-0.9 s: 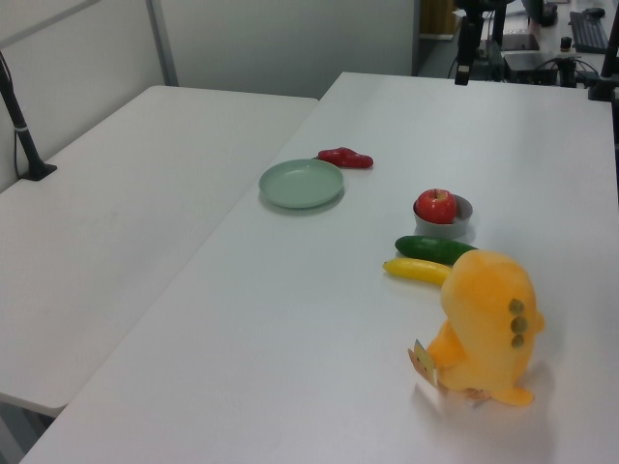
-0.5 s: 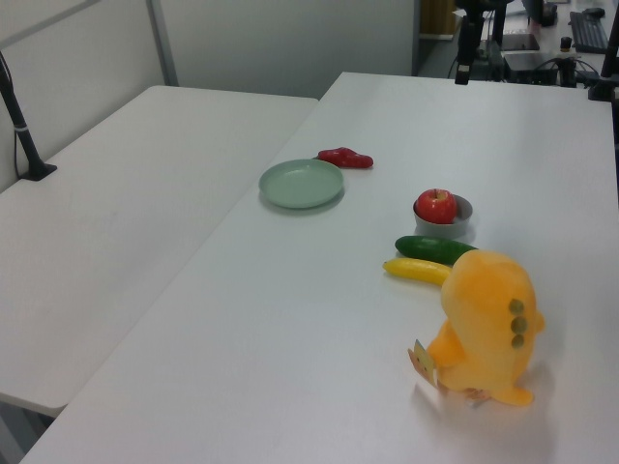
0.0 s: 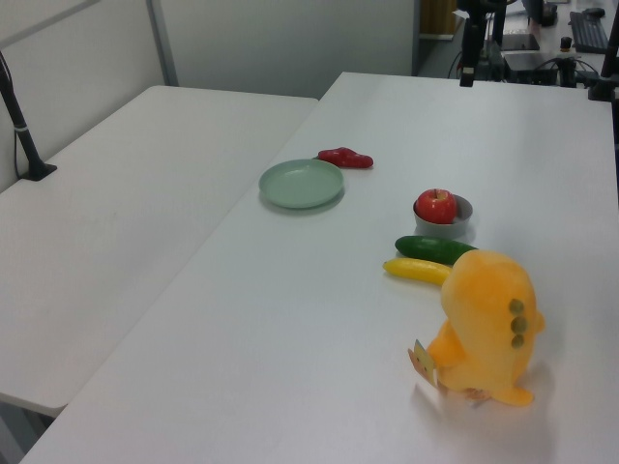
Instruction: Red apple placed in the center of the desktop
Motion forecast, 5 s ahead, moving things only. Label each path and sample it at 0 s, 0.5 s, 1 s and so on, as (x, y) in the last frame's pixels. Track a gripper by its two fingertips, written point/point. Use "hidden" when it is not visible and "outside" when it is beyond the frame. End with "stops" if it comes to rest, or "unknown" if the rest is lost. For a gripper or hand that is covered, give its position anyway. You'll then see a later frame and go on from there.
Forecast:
red apple: (436, 208) (436, 208) (436, 208) (436, 208) (436, 208) (436, 207) (436, 200) (439, 170) (444, 123) (454, 95) (453, 97)
gripper: (470, 67)/(466, 85) (478, 93)/(482, 111) (463, 137)/(470, 157) (453, 161)/(458, 183) (445, 185)/(449, 207) (442, 192)/(446, 210) (442, 191)/(446, 208) (447, 160)/(451, 176) (451, 105)/(453, 117) (466, 80)/(466, 91) (468, 84)/(464, 94)

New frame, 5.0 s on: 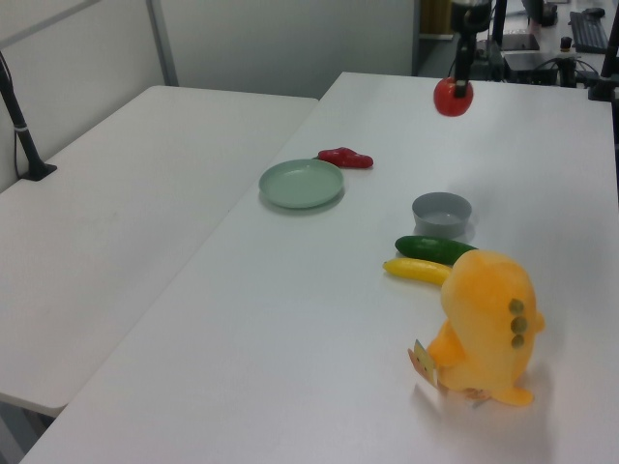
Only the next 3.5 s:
red apple: (453, 97) (421, 137) (414, 174) stops
gripper: (464, 86)/(461, 97) (434, 126)/(429, 138) (425, 163)/(420, 175) (425, 165)/(419, 178) (427, 140)/(414, 154) (475, 52)/(457, 59) (509, 31)/(487, 36) (494, 48)/(478, 60)

